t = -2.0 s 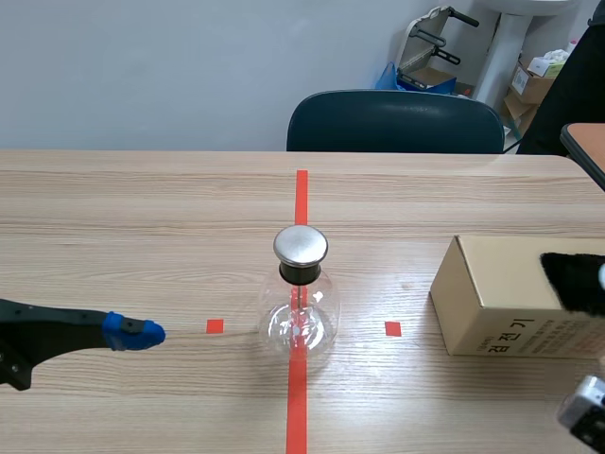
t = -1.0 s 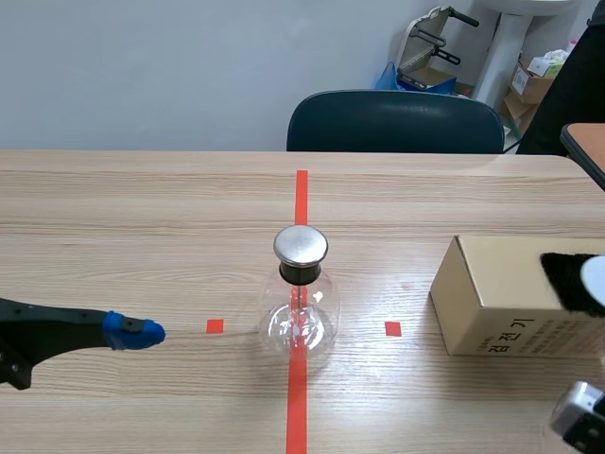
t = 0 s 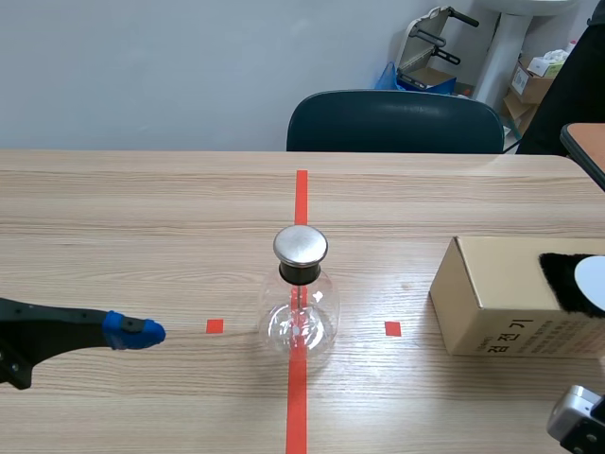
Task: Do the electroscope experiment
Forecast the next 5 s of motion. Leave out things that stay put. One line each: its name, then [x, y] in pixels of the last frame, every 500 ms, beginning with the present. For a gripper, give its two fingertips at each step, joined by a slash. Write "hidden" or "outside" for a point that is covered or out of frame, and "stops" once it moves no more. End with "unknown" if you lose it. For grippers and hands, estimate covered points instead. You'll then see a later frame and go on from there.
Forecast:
white round paddle: [603, 288] [603, 286] [559, 243] [514, 201] [468, 158] [440, 179] [438, 190] stops
robot's left gripper: [161, 347]/outside [160, 343]/[179, 452] [165, 315]/[193, 399] [162, 300]/[182, 337] [203, 328]/[210, 339] [233, 335]/[237, 340] [240, 326]/[241, 328] stops
robot's right gripper: outside outside outside [543, 208]/[544, 207] [473, 202]/[473, 201] [437, 224]/[437, 223] [441, 226]/[442, 225] stops

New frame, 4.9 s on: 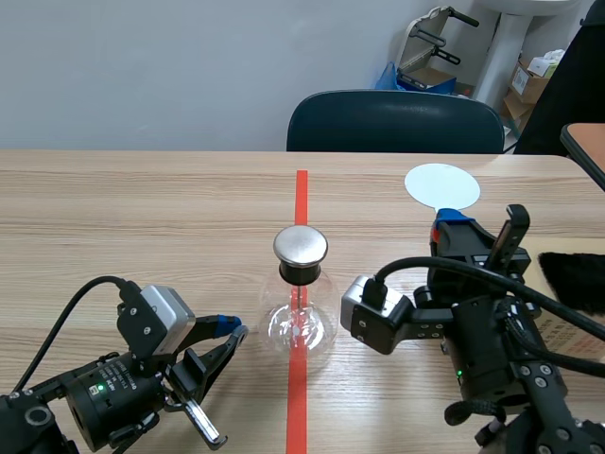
white round paddle: [442, 190] [443, 191] [443, 191] [430, 193] [366, 205] [309, 220] [291, 228] [351, 209] [444, 196] [439, 195] [351, 212]
robot's right gripper: [443, 227]/[443, 226] [444, 228]/[444, 227] [444, 228]/[444, 227] [444, 228]/[444, 227] [396, 234]/[396, 233] [321, 264]/[321, 263] [316, 268]/[316, 266] [357, 246]/[357, 245] [463, 230]/[463, 229] [459, 230]/[459, 229] [361, 248]/[361, 247]

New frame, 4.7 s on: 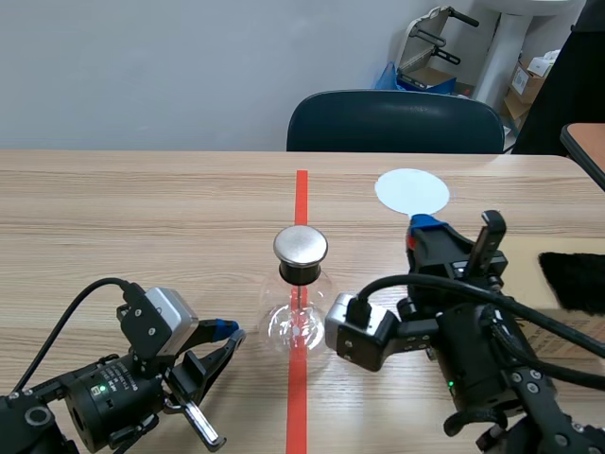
white round paddle: [412, 196] [310, 223] [296, 230] [347, 211] [426, 198] [465, 194] [465, 194] [465, 194] [465, 194] [423, 201] [370, 209]
robot's right gripper: [420, 233]/[420, 232] [332, 261]/[332, 260] [319, 269]/[319, 268] [332, 261]/[332, 260] [444, 231]/[444, 229] [462, 230]/[463, 229] [462, 230]/[463, 229] [462, 230]/[463, 229] [462, 230]/[463, 229] [462, 230]/[462, 229] [423, 232]/[424, 231]

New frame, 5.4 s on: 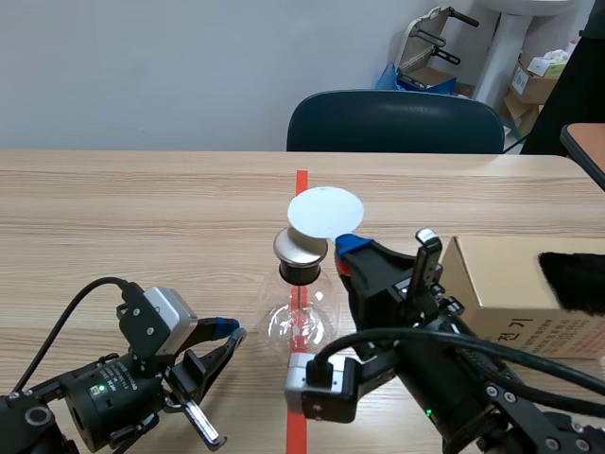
white round paddle: [327, 216] [291, 232] [291, 233] [291, 234] [291, 234] [291, 234] [291, 234] [291, 234] [291, 234] [357, 212] [419, 197]
robot's right gripper: [347, 254]/[347, 253] [315, 272]/[315, 271] [315, 273]/[315, 272] [315, 273]/[315, 272] [315, 273]/[315, 272] [315, 273]/[315, 272] [315, 273]/[315, 272] [315, 273]/[315, 272] [315, 273]/[315, 272] [345, 256]/[345, 255] [432, 232]/[432, 231]

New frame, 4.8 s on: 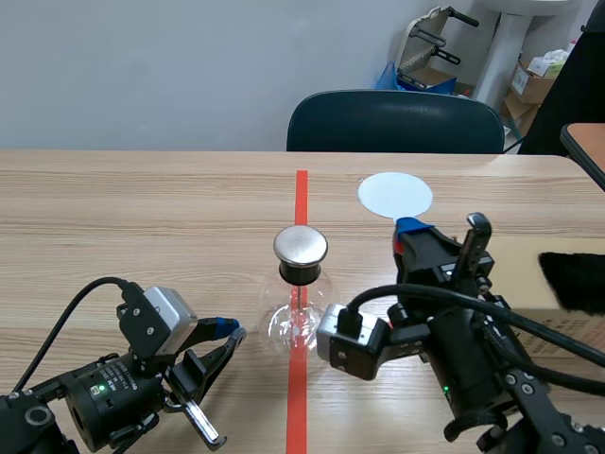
white round paddle: [396, 199] [453, 195] [394, 200] [309, 225] [307, 226] [305, 227] [406, 210] [469, 199] [385, 211] [310, 224] [295, 232]
robot's right gripper: [403, 237]/[403, 236] [452, 231]/[453, 230] [401, 237]/[402, 236] [330, 264]/[330, 263] [320, 270]/[320, 269] [327, 266]/[327, 265] [437, 232]/[438, 231] [481, 232]/[481, 231] [400, 237]/[400, 236] [328, 265]/[328, 264] [319, 271]/[319, 270]

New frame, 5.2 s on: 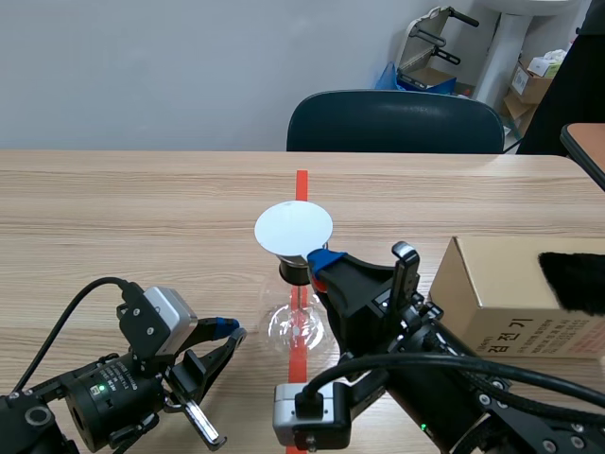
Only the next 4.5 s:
white round paddle: [295, 232] [323, 219] [408, 208] [493, 198] [493, 198] [493, 198] [493, 198] [493, 198] [503, 195] [522, 216]
robot's left gripper: [241, 331]/[243, 332] [241, 331]/[243, 332] [241, 331]/[243, 332] [241, 331]/[243, 332] [242, 331]/[243, 332] [242, 331]/[243, 332] [242, 331]/[243, 332] [242, 331]/[243, 332] [242, 332]/[244, 334] [232, 339]/[253, 386]
robot's right gripper: [319, 271]/[319, 270] [344, 257]/[344, 256] [451, 232]/[451, 231] [486, 233]/[487, 232] [486, 233]/[487, 232] [486, 233]/[487, 232] [486, 233]/[487, 232] [486, 233]/[487, 232] [486, 238]/[487, 237] [529, 263]/[530, 263]

